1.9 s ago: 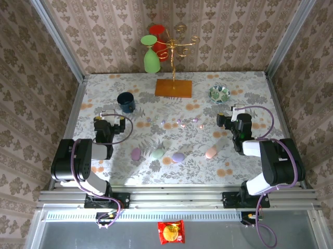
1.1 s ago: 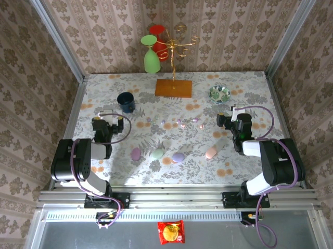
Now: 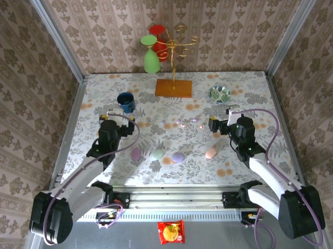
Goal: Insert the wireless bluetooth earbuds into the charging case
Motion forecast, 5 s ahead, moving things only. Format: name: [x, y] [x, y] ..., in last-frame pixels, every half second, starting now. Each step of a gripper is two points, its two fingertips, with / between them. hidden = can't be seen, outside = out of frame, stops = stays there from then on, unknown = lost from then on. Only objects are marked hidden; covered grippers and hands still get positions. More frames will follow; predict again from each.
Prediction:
pinkish-purple charging case: [136, 154] [136, 154] hidden hidden hidden hidden [165, 137] [167, 133] [168, 128] [170, 123] [171, 116]
robot's left gripper: [109, 115]/[129, 117] [116, 139]/[135, 140] [126, 154]/[142, 156] [133, 156]/[140, 157] [135, 151]/[141, 152] [148, 138]/[153, 140] [163, 139]/[166, 144] [165, 141]/[168, 146] [164, 136]/[171, 149] [160, 121]/[170, 135] [166, 117]/[174, 131]
robot's right gripper: [212, 117]/[230, 114] [193, 142]/[207, 137] [194, 150]/[207, 144] [195, 150]/[208, 145] [192, 147]/[206, 145] [182, 141]/[194, 141] [174, 142]/[182, 144] [168, 139]/[174, 140] [169, 139]/[172, 140] [174, 120]/[175, 122] [176, 114]/[176, 117]

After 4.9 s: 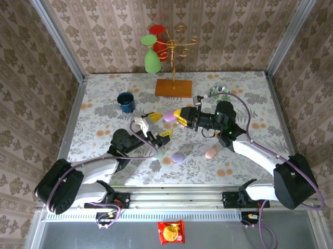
pinkish-purple charging case: [170, 115] [175, 119] [176, 118] [177, 118] [178, 117] [178, 117] [178, 120] [178, 123] [178, 126] stops
robot's left gripper: [163, 116]/[172, 130] [170, 115]/[178, 130] [175, 113]/[181, 125] [177, 113]/[182, 123] [178, 115]/[182, 123] [179, 116]/[182, 122] [177, 121]/[179, 127] [178, 124]/[179, 130] [179, 125]/[180, 131] [179, 126]/[181, 132] [180, 129]/[181, 136]
robot's right gripper: [175, 114]/[175, 116] [180, 117]/[179, 120] [181, 116]/[181, 119] [182, 116]/[181, 118] [183, 115]/[182, 118] [184, 114]/[182, 119] [190, 115]/[198, 115] [182, 134]/[192, 122] [183, 129]/[194, 118] [182, 124]/[194, 114] [180, 123]/[192, 114]

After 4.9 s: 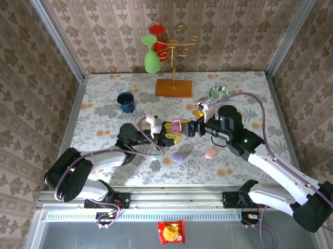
pinkish-purple charging case: [178, 127] [174, 124] [170, 121] [165, 120] [163, 120] [164, 120] [164, 120] [164, 121] [164, 120] [164, 119] [169, 120]
robot's left gripper: [180, 129]/[181, 136] [179, 127]/[180, 133] [169, 122]/[171, 127] [167, 122]/[169, 128] [164, 121]/[166, 127] [164, 122]/[166, 127] [166, 123]/[167, 128] [166, 123]/[168, 129] [165, 123]/[167, 128] [163, 120]/[166, 125] [168, 120]/[171, 125]
robot's right gripper: [180, 122]/[193, 113] [183, 124]/[195, 113] [195, 123]/[206, 124] [188, 120]/[197, 124] [175, 118]/[182, 121] [176, 116]/[183, 120] [176, 118]/[181, 120] [176, 119]/[179, 121] [175, 121]/[177, 122] [181, 118]/[183, 118] [187, 118]/[190, 119]

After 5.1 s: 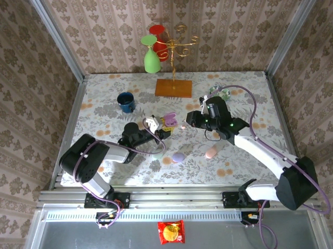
purple earbud: [185, 121] hidden hidden hidden hidden hidden [168, 119] [167, 121] stops
robot's right gripper: [187, 117]/[189, 118] [175, 117]/[177, 117] [172, 118]/[174, 118] [172, 119]/[174, 119] [171, 119]/[174, 119] [171, 120]/[173, 120] [173, 118]/[179, 118] [200, 115]/[207, 118] [197, 116]/[201, 119] [195, 118]/[198, 120] [195, 118]/[198, 120]

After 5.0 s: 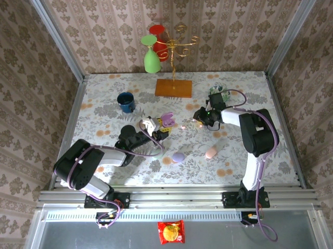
pinkish-purple charging case: [168, 120] [167, 120] [165, 122] [164, 124] [166, 126] stops
purple earbud: [165, 123] [165, 123] [163, 125] [162, 127] [163, 129] [164, 129] [163, 129] [163, 129] [163, 129] [163, 130] hidden
purple earbud: [194, 120] [194, 120] [189, 120] [181, 122] [172, 126] [170, 127] [169, 127] [169, 128] [169, 128] [169, 129] hidden
robot's left gripper: [168, 121]/[171, 127] [167, 121]/[170, 126] [163, 123]/[167, 128] [164, 126]/[167, 131] [166, 128]/[168, 133] [166, 128]/[169, 133] [166, 128]/[169, 133] [166, 127]/[169, 133] [166, 128]/[168, 133] [166, 129]/[168, 134] [165, 125]/[168, 131]
robot's right gripper: [195, 118]/[198, 120] [195, 118]/[197, 119] [194, 114]/[197, 114] [184, 121]/[186, 120] [173, 124]/[175, 122] [171, 127]/[173, 125] [171, 128]/[173, 125] [170, 127]/[175, 122] [166, 118]/[173, 113] [164, 117]/[170, 112] [176, 115]/[186, 112]

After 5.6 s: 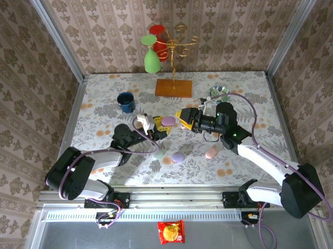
pinkish-purple charging case: [168, 121] [170, 121] [170, 119] [182, 123] [194, 126] [197, 126] [194, 124] stops
robot's left gripper: [168, 120]/[171, 126] [170, 120]/[173, 126] [171, 118]/[174, 124] [169, 115]/[176, 128] [160, 122]/[170, 139] [157, 131]/[166, 148] [155, 136]/[165, 152] [155, 142]/[163, 157] [153, 147]/[160, 159] [156, 150]/[159, 156] [165, 141]/[167, 147]
robot's right gripper: [176, 115]/[180, 121] [175, 114]/[177, 120] [174, 116]/[175, 119] [176, 116]/[177, 118] [198, 119]/[200, 121] [201, 125]/[203, 127] [195, 117]/[199, 120] [194, 111]/[201, 116] [198, 113]/[205, 118] [201, 109]/[208, 113] [197, 121]/[204, 125]

